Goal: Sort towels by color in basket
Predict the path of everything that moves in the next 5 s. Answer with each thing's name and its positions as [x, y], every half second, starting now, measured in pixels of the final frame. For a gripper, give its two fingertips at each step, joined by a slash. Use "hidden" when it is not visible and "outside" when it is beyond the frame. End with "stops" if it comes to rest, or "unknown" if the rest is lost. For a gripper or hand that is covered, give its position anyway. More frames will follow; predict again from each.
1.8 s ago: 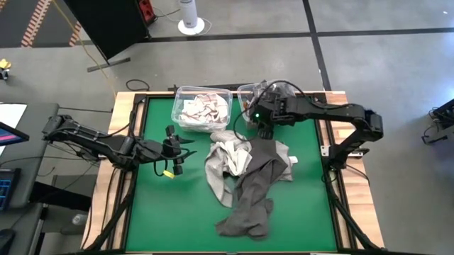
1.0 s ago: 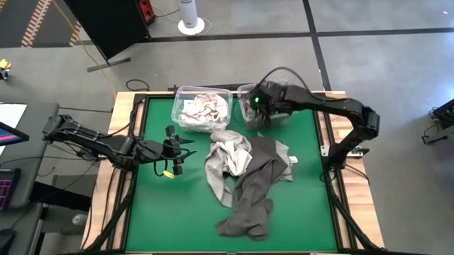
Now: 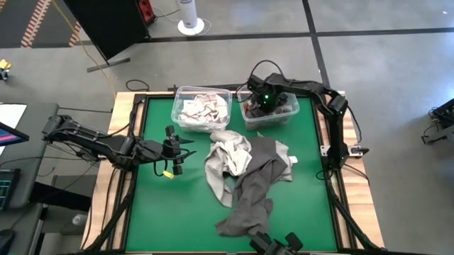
robot's left gripper: [195, 142]/[197, 151] [195, 142]/[196, 151] [195, 142]/[197, 151] [195, 142]/[197, 151] [195, 142]/[197, 151] [195, 143]/[196, 151] [195, 143]/[196, 151] [195, 143]/[196, 151] [198, 147]/[199, 156] [222, 155]/[223, 164] [234, 169]/[233, 177]
robot's right gripper: [267, 117]/[267, 117] [262, 109]/[268, 105] [263, 102]/[272, 96] [255, 121]/[262, 115] [257, 108]/[266, 102] [266, 112]/[274, 106] [263, 124]/[271, 118] [263, 103]/[272, 98] [263, 115]/[270, 106] [250, 127]/[256, 117] [252, 127]/[259, 117]

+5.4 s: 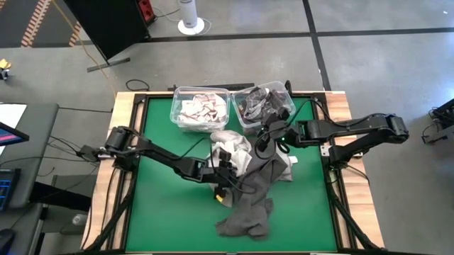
white towel: [233, 158] [234, 152] [215, 101] [210, 105] [207, 109] [206, 111] [205, 112] [204, 112] stops
robot's left gripper: [238, 170]/[237, 177] [235, 159]/[235, 159] [206, 93]/[206, 93] [202, 94]/[202, 94] [206, 105]/[206, 105] [205, 106]/[208, 107] [204, 121]/[209, 124] [205, 88]/[212, 94] [206, 85]/[214, 92] [212, 100]/[220, 106] [207, 113]/[214, 119]

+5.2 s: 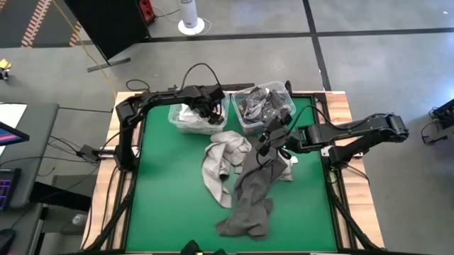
robot's left gripper: [206, 117]/[213, 123] [202, 110]/[209, 117] [195, 116]/[200, 124] [200, 112]/[207, 119] [203, 99]/[211, 105] [201, 112]/[208, 119] [199, 96]/[207, 103] [194, 84]/[202, 92] [207, 130]/[209, 142] [209, 155]/[208, 167] [207, 154]/[206, 166]
robot's right gripper: [254, 131]/[262, 122] [256, 132]/[263, 123] [255, 131]/[263, 122] [255, 131]/[263, 122] [255, 131]/[263, 122] [255, 132]/[263, 122] [255, 131]/[263, 122] [255, 131]/[263, 122] [252, 150]/[256, 138] [252, 177]/[252, 165] [251, 170]/[251, 165]

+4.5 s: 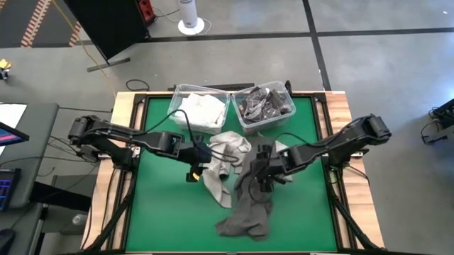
dark gray towel: [255, 189] [255, 181] [255, 173] [270, 127] [273, 103] [264, 117] [256, 144] [251, 156] [248, 158] [244, 160] [243, 161]
light gray towel: [238, 147] [239, 147] [240, 146] [252, 123] [249, 104] [240, 114] [236, 136] [235, 143] [234, 141] stops
robot's left gripper: [209, 155]/[208, 167] [207, 154]/[206, 166] [215, 153]/[214, 165] [214, 145]/[215, 158] [206, 135]/[208, 149] [204, 137]/[206, 150] [209, 137]/[211, 150] [210, 139]/[213, 151] [210, 139]/[213, 151] [204, 132]/[207, 144] [199, 131]/[203, 143]
robot's right gripper: [252, 177]/[252, 165] [251, 170]/[251, 165] [262, 147]/[262, 147] [278, 83]/[278, 83] [279, 58]/[279, 58] [274, 87]/[274, 86] [256, 117]/[256, 117] [263, 133]/[263, 127] [253, 147]/[254, 138] [230, 143]/[231, 132] [231, 140]/[232, 130]

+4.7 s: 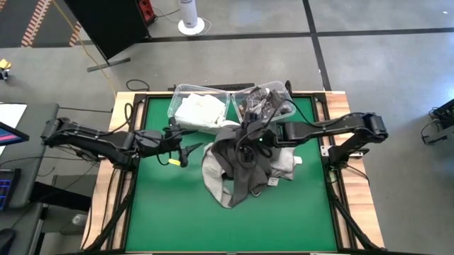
dark gray towel: [243, 161] [243, 161] [244, 156] [255, 128] [272, 80] [274, 76] [262, 88] [259, 99] [260, 108] stops
robot's right gripper: [231, 141]/[232, 130] [228, 143]/[229, 134] [232, 132]/[232, 132] [255, 86]/[255, 86] [297, 22]/[297, 22] [275, 39]/[275, 39] [243, 50]/[243, 49] [251, 74]/[251, 74] [277, 86]/[277, 86] [272, 105]/[274, 103] [282, 96]/[289, 89]

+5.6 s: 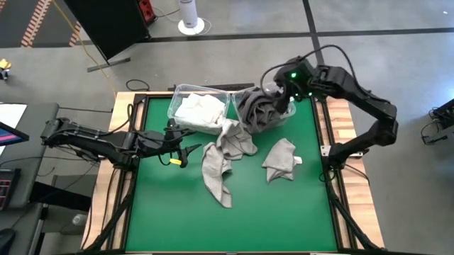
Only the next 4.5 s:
dark gray towel: [261, 110] [261, 110] [262, 109] [263, 109] [268, 112] [272, 113] stops
clear basket of gray towels: [263, 108] [263, 108] [263, 108] [264, 108] [269, 111] [273, 113] stops
robot's right gripper: [272, 94]/[278, 84] [248, 93]/[254, 83] [240, 105]/[245, 96] [250, 114]/[256, 107] [253, 118]/[259, 113] [264, 104]/[270, 99] [262, 121]/[268, 116] [261, 126]/[267, 120] [271, 110]/[278, 105] [269, 120]/[274, 117]

